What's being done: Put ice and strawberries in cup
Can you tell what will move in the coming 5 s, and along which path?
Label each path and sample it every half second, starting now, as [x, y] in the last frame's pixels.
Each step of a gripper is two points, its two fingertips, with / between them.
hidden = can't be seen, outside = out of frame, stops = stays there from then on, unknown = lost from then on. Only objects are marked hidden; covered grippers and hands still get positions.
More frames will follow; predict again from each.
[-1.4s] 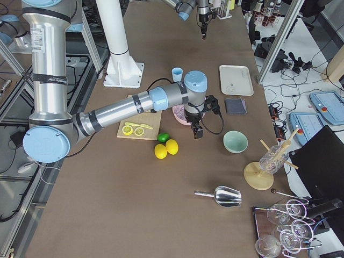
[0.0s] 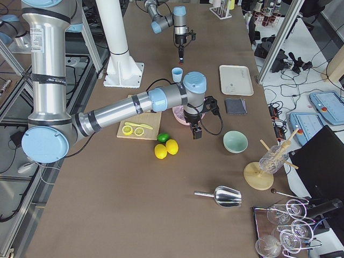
robot's left gripper: [181, 62]/[181, 63] [178, 65]/[177, 66] [179, 61]/[177, 65] [194, 43]/[193, 48] [206, 14]/[203, 20] outside outside outside outside stops
robot's right gripper: [188, 123]/[195, 138] [188, 123]/[194, 138] [187, 123]/[193, 138] [187, 125]/[194, 140] [189, 134]/[195, 150] [189, 146]/[195, 163] [187, 159]/[194, 176] [188, 160]/[195, 177] [188, 163]/[194, 181] stops

